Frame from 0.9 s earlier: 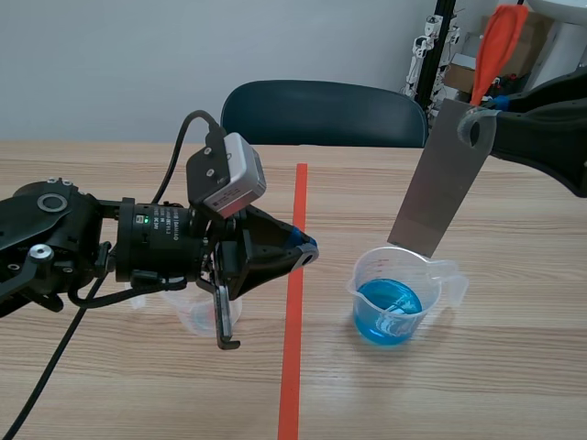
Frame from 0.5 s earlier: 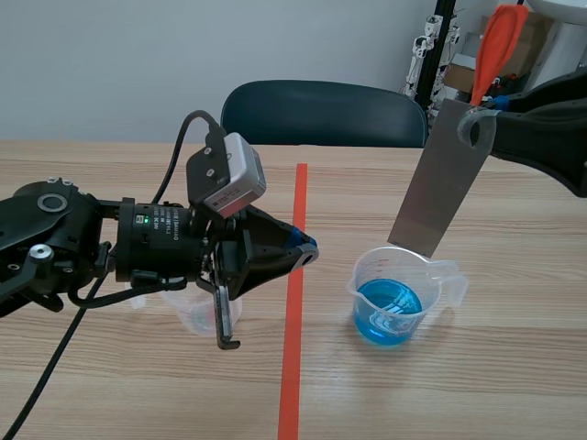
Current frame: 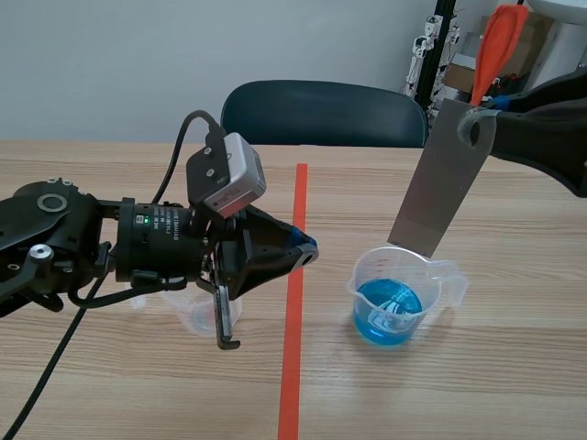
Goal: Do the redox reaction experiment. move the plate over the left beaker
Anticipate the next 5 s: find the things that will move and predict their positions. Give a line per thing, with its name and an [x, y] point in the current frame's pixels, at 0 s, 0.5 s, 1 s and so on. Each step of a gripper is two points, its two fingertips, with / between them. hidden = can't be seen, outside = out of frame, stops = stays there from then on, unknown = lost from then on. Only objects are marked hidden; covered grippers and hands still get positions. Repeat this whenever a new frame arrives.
metal plate with orange ribbon: [443, 175] [443, 175] [443, 175] [437, 170] [426, 161] [398, 161] [336, 149] [274, 141] [205, 144] [153, 163] [140, 178]
robot's left gripper: [307, 240]/[307, 240] [307, 240]/[307, 240] [307, 240]/[307, 240] [307, 240]/[307, 240] [244, 245]/[244, 245] [90, 267]/[90, 267] outside outside outside [11, 410]/outside [5, 405]/outside
robot's right gripper: [472, 124]/[473, 123] [472, 124]/[473, 123] [472, 124]/[473, 123] [473, 123]/[473, 123] [471, 125]/[471, 124] [419, 105]/[419, 105] [352, 95]/[353, 94] [284, 78]/[284, 78] [198, 84]/[199, 83] [132, 92]/[132, 92] [121, 122]/[122, 122]

